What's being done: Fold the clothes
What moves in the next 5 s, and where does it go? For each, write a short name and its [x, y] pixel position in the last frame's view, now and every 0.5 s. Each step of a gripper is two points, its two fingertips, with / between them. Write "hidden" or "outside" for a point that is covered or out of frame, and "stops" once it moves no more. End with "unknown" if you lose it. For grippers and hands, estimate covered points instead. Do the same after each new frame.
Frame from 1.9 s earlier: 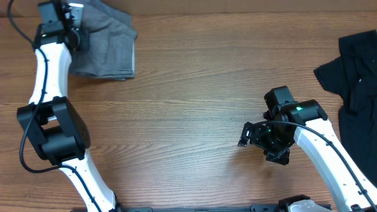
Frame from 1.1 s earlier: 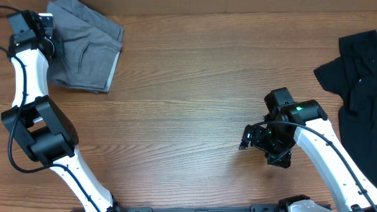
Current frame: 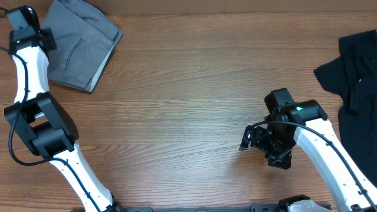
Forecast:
folded gray shorts: [77, 45] [77, 45] [77, 45] [78, 45] [82, 44] [88, 41] [90, 41] stops
robot's left gripper: [27, 43]/[44, 39] [36, 55]/[36, 55] [23, 61]/[23, 61] [36, 70]/[36, 70] [49, 73]/[49, 73] [65, 79]/[65, 79] [56, 89]/[76, 81] [42, 60]/[42, 60] [72, 45]/[72, 45] [67, 68]/[67, 68] [65, 38]/[65, 38]
robot's right gripper: [241, 150]/[269, 164] [241, 151]/[269, 165] [241, 150]/[269, 164] [240, 149]/[268, 163] [241, 149]/[269, 162] [240, 144]/[268, 157] [240, 144]/[267, 156] stops

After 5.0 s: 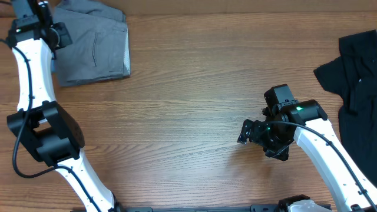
robot's left gripper: [62, 39]/[62, 39] [97, 44]/[104, 43] [80, 38]/[107, 31] [60, 28]/[99, 25] [77, 120]/[119, 125] [105, 151]/[138, 153] [109, 154]/[140, 155] stops
robot's right gripper: [239, 142]/[266, 153] [239, 143]/[267, 155] [239, 141]/[266, 153] [246, 132]/[273, 142] [270, 158]/[295, 163] [281, 139]/[306, 148] [281, 145]/[307, 155] [283, 124]/[310, 131] [263, 120]/[288, 116] [263, 123]/[293, 117] [266, 122]/[297, 117]

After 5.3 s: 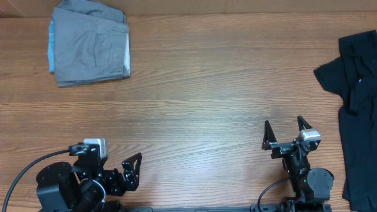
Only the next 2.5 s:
robot's left gripper: [109, 154]/[140, 155] [109, 154]/[140, 155] [113, 135]/[145, 143] [111, 122]/[141, 126] [103, 126]/[133, 124] [101, 126]/[130, 123]

